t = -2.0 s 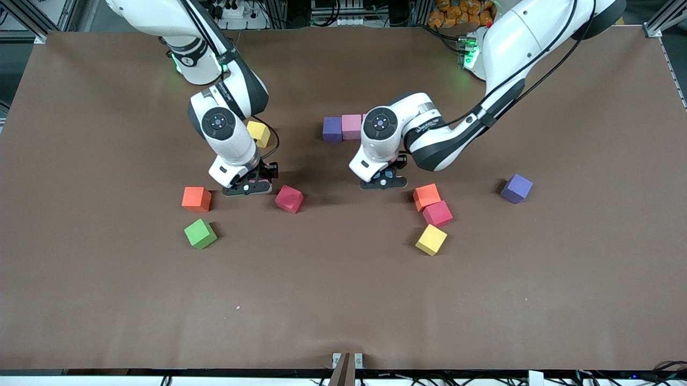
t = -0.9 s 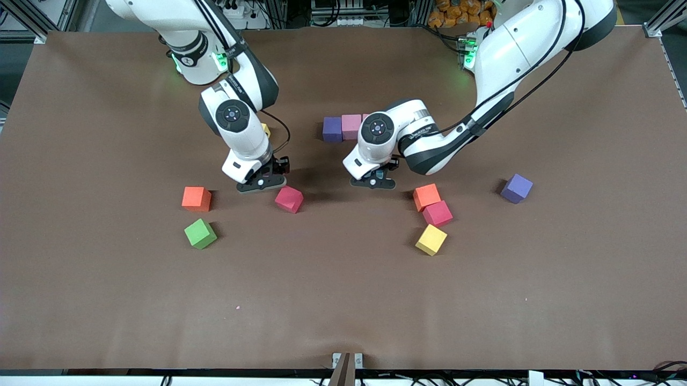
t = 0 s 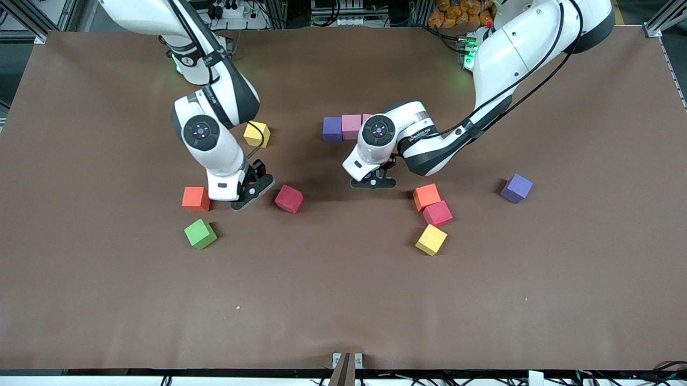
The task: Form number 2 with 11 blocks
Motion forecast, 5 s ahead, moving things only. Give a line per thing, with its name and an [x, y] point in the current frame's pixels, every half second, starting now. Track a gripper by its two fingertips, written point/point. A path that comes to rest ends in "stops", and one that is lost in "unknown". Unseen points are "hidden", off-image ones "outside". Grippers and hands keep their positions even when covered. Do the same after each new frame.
pink block: hidden hidden hidden hidden hidden hidden hidden [324, 170] [334, 165] [341, 162] [345, 162]
robot's left gripper: [362, 168]/[377, 168] [362, 165]/[378, 164] [362, 164]/[377, 163] [361, 163]/[377, 162] [357, 161]/[379, 160] [359, 171]/[387, 169] [385, 192]/[414, 186] [408, 208]/[436, 200] [427, 218]/[455, 211] stops
robot's right gripper: [243, 197]/[257, 185] [235, 206]/[247, 193] [235, 207]/[247, 193] [235, 208]/[247, 194] [235, 212]/[246, 197] [242, 218]/[250, 201] [300, 199]/[302, 181] [328, 178]/[328, 161] [339, 171]/[339, 154] [343, 172]/[343, 156] [348, 172]/[347, 156]

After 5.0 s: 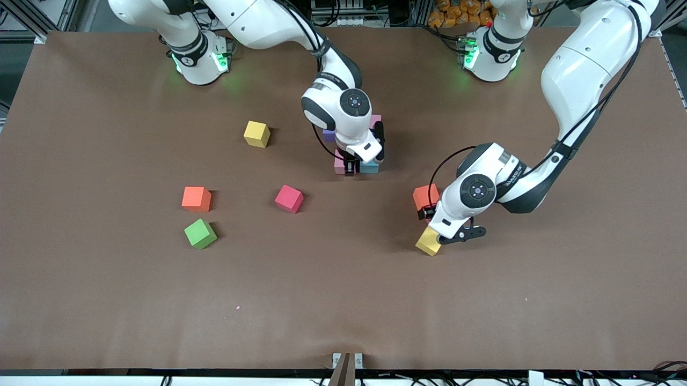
first crimson block: hidden hidden hidden [439, 218] [425, 202] [410, 191] [395, 182] [374, 170] [356, 164] [344, 160] [336, 159]
robot's left gripper: [427, 216]/[454, 210] [430, 215]/[449, 211] [437, 222]/[453, 217] [432, 215]/[448, 209] [418, 202]/[433, 193] [405, 195]/[416, 181] [392, 189]/[398, 173] [367, 178]/[370, 161] [351, 168]/[351, 151] [342, 166]/[340, 150] [335, 166]/[333, 151]
robot's right gripper: [348, 172]/[347, 156] [350, 173]/[350, 157] [352, 172]/[352, 155] [353, 177]/[353, 152] [350, 175]/[351, 150] [330, 187]/[335, 161] [284, 217]/[296, 191] [279, 218]/[292, 193] [276, 214]/[290, 190] [276, 211]/[290, 187] [281, 207]/[295, 183]

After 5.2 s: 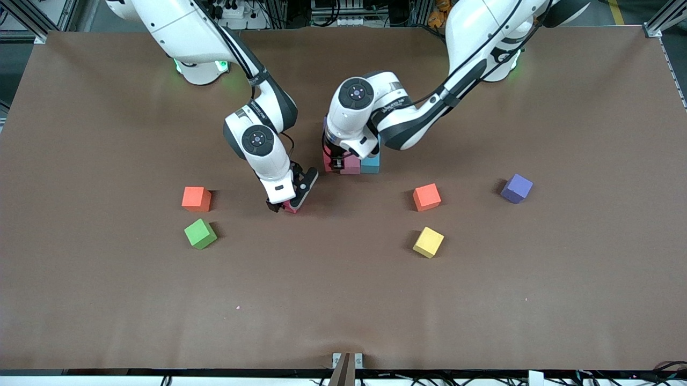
second crimson block: [289, 198] [278, 206] [260, 217] [251, 221] [241, 225] [236, 227] [237, 226] [238, 226] stops
robot's right gripper: [282, 207]/[296, 183] [276, 212]/[287, 194] [233, 232]/[244, 217] [224, 235]/[234, 219] stops

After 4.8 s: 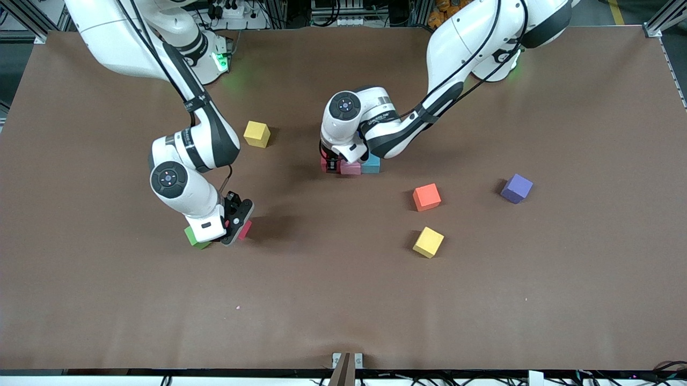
second crimson block: [238, 226] [251, 222] [263, 217] [275, 211] [293, 200] [305, 187] [320, 179] [328, 180] stops
robot's left gripper: [328, 167]/[329, 149] [326, 169]/[327, 144] [326, 171]/[326, 145] [331, 176]/[332, 150] [349, 187]/[354, 159] [366, 196]/[378, 169] [389, 206]/[411, 185] [410, 208]/[438, 196] [420, 205]/[448, 196] [421, 201]/[448, 193] [416, 200]/[443, 191]
robot's right gripper: [227, 233]/[237, 217] [231, 231]/[241, 215] [252, 222]/[264, 208] [261, 216]/[275, 203] [274, 204]/[290, 196] [296, 186]/[313, 181] [311, 174]/[328, 172] [317, 178]/[334, 177] stops

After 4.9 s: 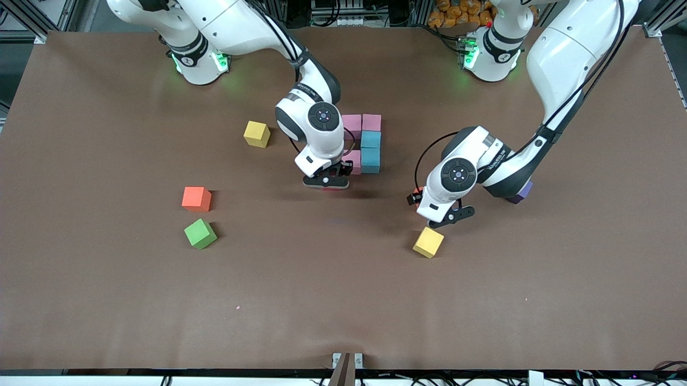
orange block: [426, 197] [426, 197] [426, 197] [426, 197] hidden hidden [361, 208] [343, 202] [340, 201] [337, 200] [334, 199]
robot's left gripper: [417, 200]/[443, 191] [414, 201]/[440, 190] [416, 200]/[436, 192] [413, 203]/[429, 197] [387, 206]/[404, 202] [366, 210]/[383, 207] [342, 207]/[359, 205] [332, 202]/[349, 201] [326, 197]/[343, 196] stops
robot's right gripper: [321, 177]/[338, 178] [318, 175]/[340, 176] [315, 174]/[343, 176] [300, 181]/[329, 183] [269, 196]/[299, 196] [230, 215]/[263, 212] [208, 226]/[239, 218] [181, 239]/[210, 223] [188, 244]/[214, 227] stops

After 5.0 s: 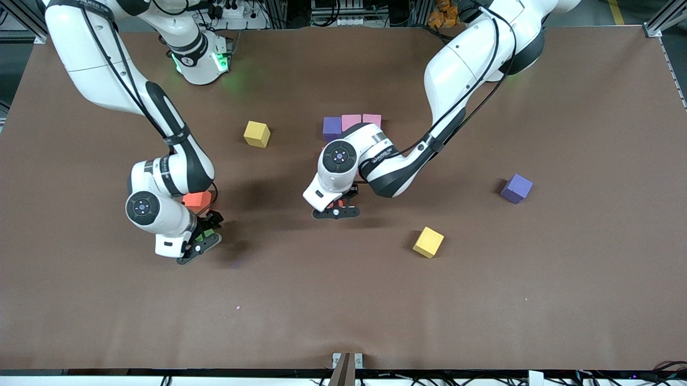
green block: [200, 234] [200, 234] [200, 234] [200, 234] [200, 234] [200, 234] hidden [317, 209] [335, 202] [348, 198] [352, 198]
robot's left gripper: [323, 198]/[339, 197] [323, 198]/[339, 198] [322, 197]/[338, 196] [322, 197]/[339, 196] [317, 197]/[345, 195] [314, 198]/[345, 195] [378, 207]/[411, 199] [449, 209]/[484, 205] [492, 201]/[527, 204] [513, 189]/[544, 198] [504, 180]/[534, 190]
robot's right gripper: [192, 242]/[217, 226] [189, 243]/[214, 226] [188, 243]/[212, 227] [188, 243]/[212, 227] [188, 243]/[212, 227] [194, 241]/[209, 230] [221, 241]/[234, 228] [277, 223]/[287, 207] [336, 206]/[341, 189] [350, 203]/[352, 186] [355, 204]/[356, 187]

